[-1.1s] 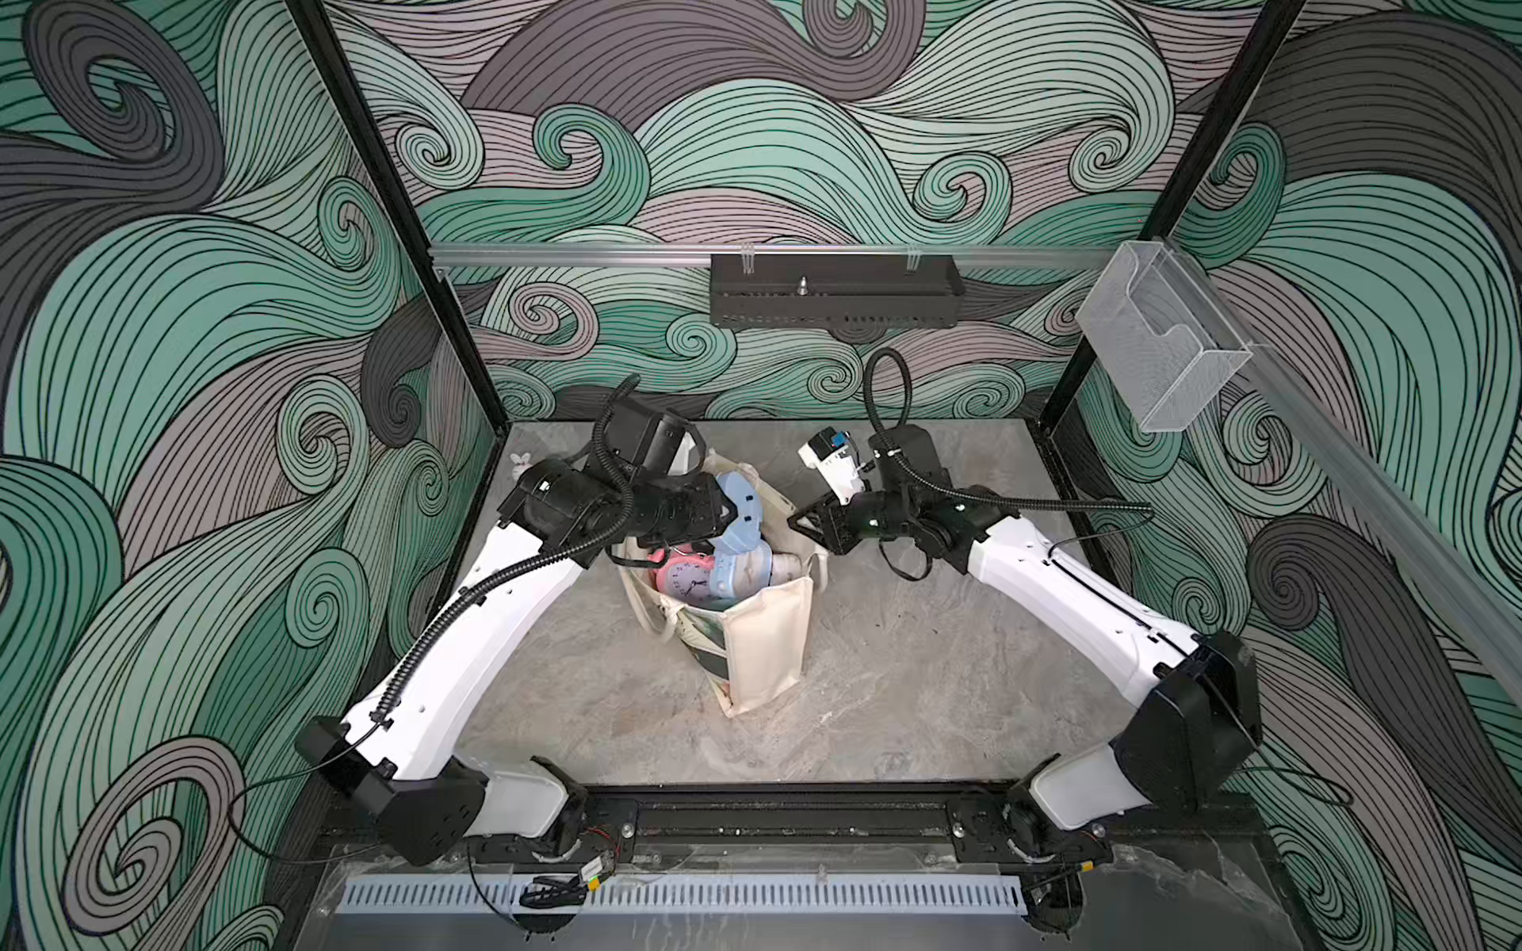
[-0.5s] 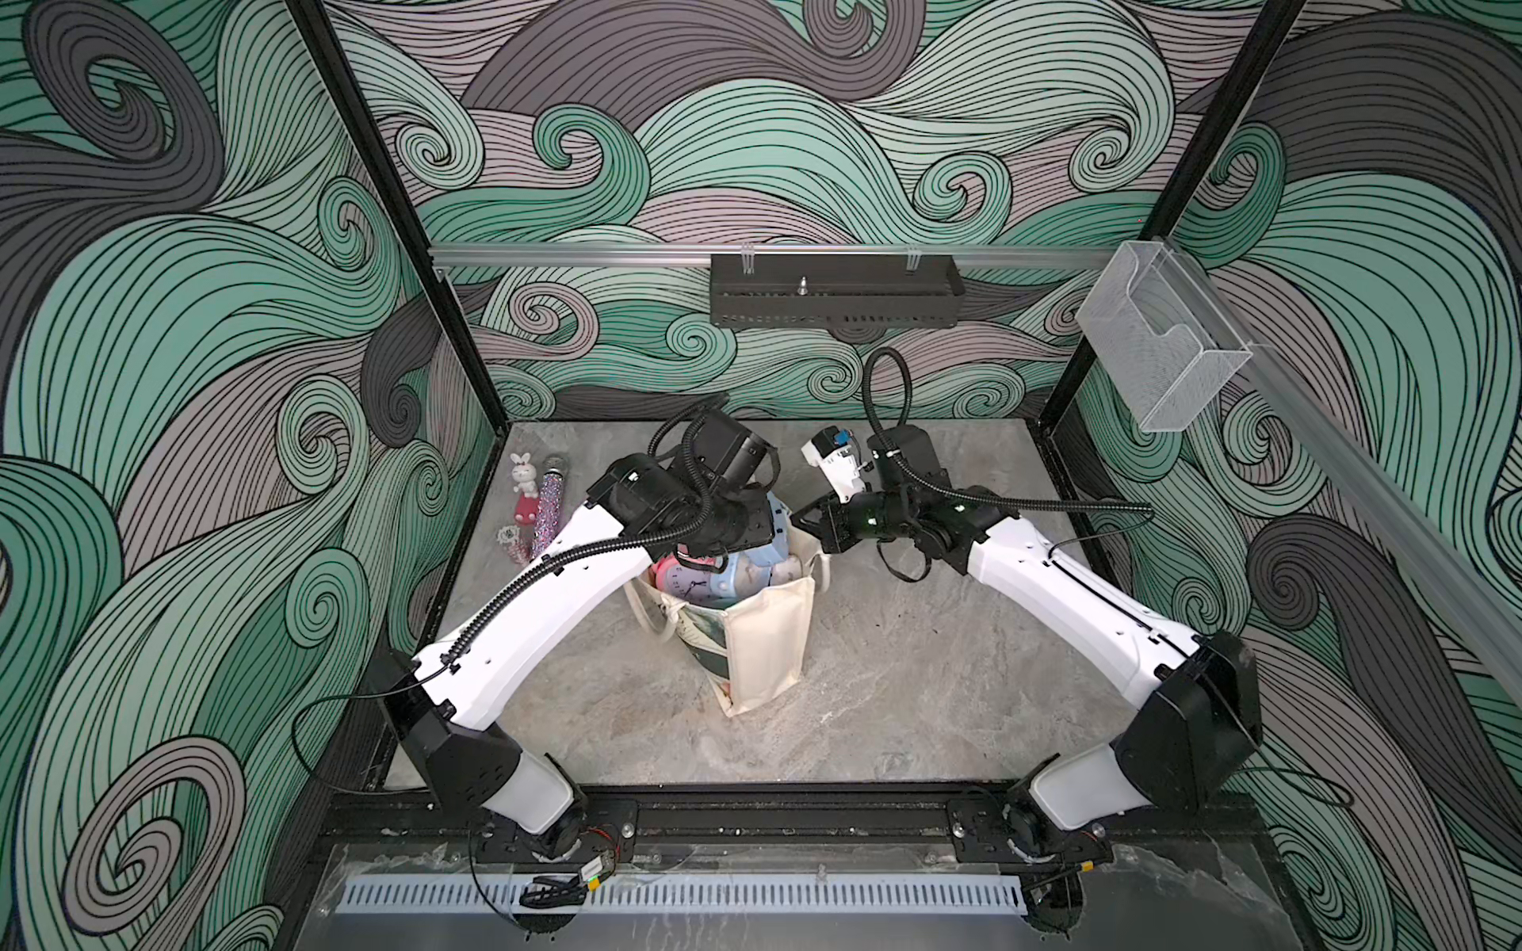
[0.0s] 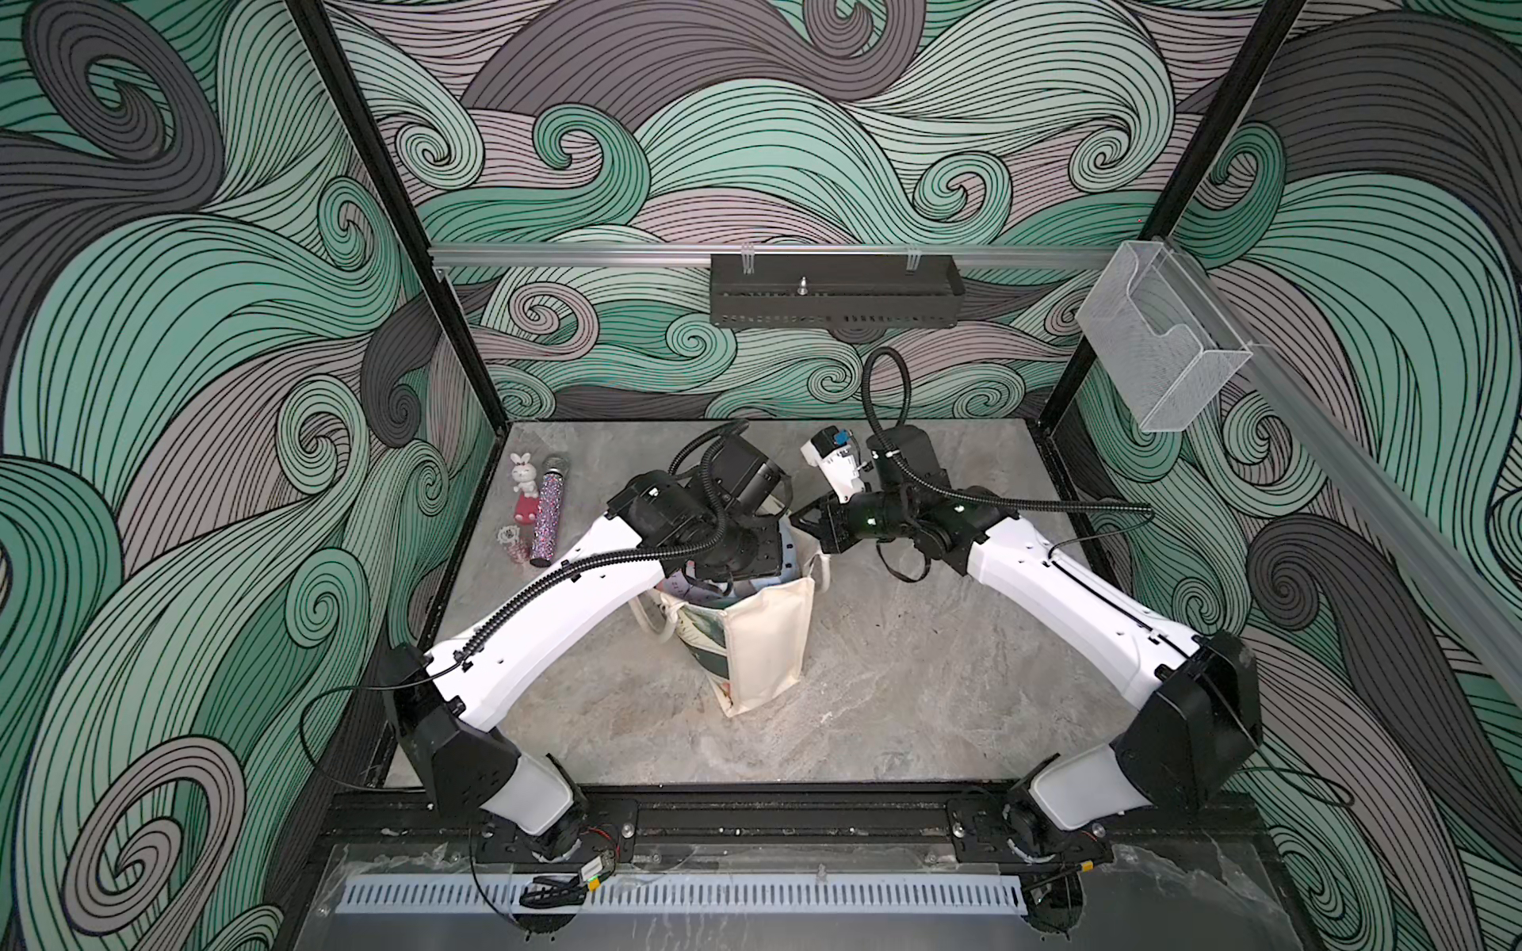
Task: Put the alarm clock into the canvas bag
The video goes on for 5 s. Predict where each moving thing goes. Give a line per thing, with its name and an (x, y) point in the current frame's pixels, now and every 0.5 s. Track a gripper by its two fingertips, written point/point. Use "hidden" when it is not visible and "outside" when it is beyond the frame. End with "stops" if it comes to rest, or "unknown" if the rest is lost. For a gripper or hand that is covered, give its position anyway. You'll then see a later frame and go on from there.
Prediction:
black alarm clock: hidden hidden hidden (706, 509) (730, 494) (775, 478) (798, 475) stops
cream canvas bag: (733, 590) (733, 590) (733, 590) (733, 590) (755, 573) (790, 553) (806, 546) stops
light blue plush toy: (756, 556) (754, 561) (754, 561) (754, 561) (777, 548) (810, 535) (825, 532) stops
pink and purple toy: hidden (685, 573) (685, 573) (685, 573) (708, 550) (744, 527) (763, 522) stops
robot's left gripper: (749, 564)/(780, 560) (686, 514)/(758, 510) (603, 561)/(660, 542) (637, 565)/(642, 563) (655, 544)/(657, 544) (721, 482)/(723, 481) (730, 492)/(732, 491) (709, 478)/(762, 458) (673, 437)/(729, 416) (599, 530)/(665, 519) (552, 574)/(616, 562)
robot's right gripper: (792, 520)/(793, 520) (784, 518)/(799, 510) (765, 517)/(780, 509) (772, 519)/(778, 515) (780, 518)/(781, 517) (878, 487)/(880, 487) (861, 498)/(863, 498) (855, 470)/(886, 471) (870, 445)/(923, 446) (926, 493)/(984, 489) (927, 526)/(984, 526)

